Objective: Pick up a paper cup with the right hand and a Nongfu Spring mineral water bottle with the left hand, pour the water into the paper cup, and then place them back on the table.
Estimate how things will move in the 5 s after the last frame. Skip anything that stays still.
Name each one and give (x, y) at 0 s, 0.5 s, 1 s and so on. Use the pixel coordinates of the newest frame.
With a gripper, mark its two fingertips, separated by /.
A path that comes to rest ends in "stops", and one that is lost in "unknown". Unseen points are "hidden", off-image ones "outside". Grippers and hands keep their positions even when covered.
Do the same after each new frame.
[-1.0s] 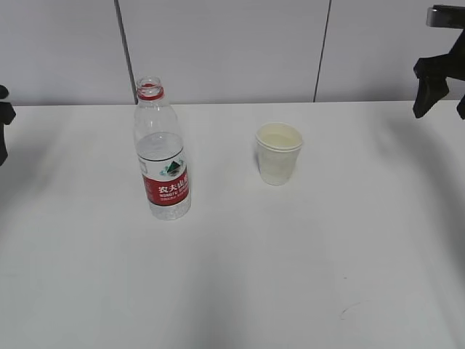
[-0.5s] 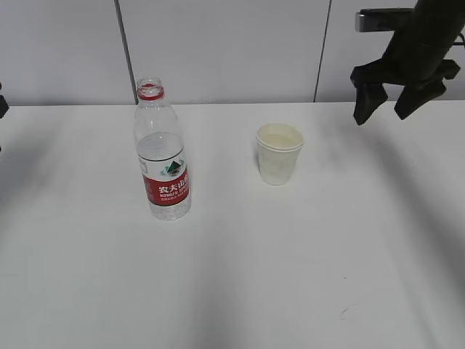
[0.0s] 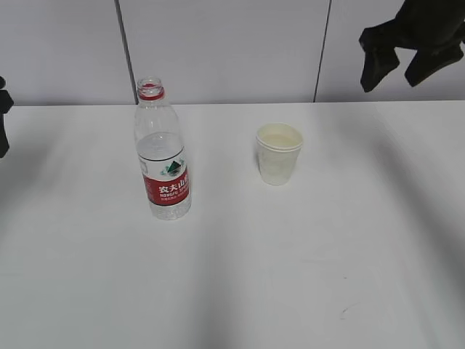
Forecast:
robot's right gripper: (370, 82)/(408, 78) (411, 89)/(456, 82) (456, 142)/outside outside outside outside outside outside outside stops

